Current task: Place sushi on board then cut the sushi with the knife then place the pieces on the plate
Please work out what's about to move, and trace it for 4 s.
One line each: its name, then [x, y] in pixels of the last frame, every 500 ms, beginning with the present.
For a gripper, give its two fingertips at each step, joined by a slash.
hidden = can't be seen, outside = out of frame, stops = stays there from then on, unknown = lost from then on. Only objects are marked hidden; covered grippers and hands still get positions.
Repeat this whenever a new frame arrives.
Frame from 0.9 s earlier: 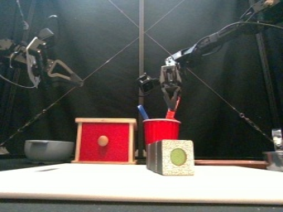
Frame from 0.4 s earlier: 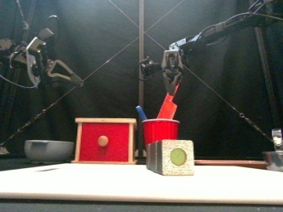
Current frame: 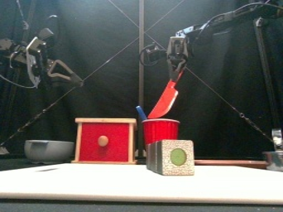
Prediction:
red plastic knife: [166, 99] [175, 77] [178, 57] [168, 43] [163, 53] [160, 79] [164, 89] [163, 94] [162, 98]
robot's left gripper: [73, 78]/[73, 78] [73, 73]/[73, 73] [74, 64]/[74, 64] [74, 44]/[74, 44] [69, 39]/[69, 38] [71, 53]/[65, 40] [79, 65]/[71, 45] [94, 86]/[89, 68] [109, 101]/[106, 84]
robot's right gripper: [173, 74]/[173, 76] [184, 53]/[184, 55] [195, 34]/[195, 37] [196, 27]/[195, 30] [196, 38]/[195, 40] [197, 58]/[196, 60] [200, 68]/[199, 70] [201, 72]/[200, 74] [203, 72]/[202, 74]

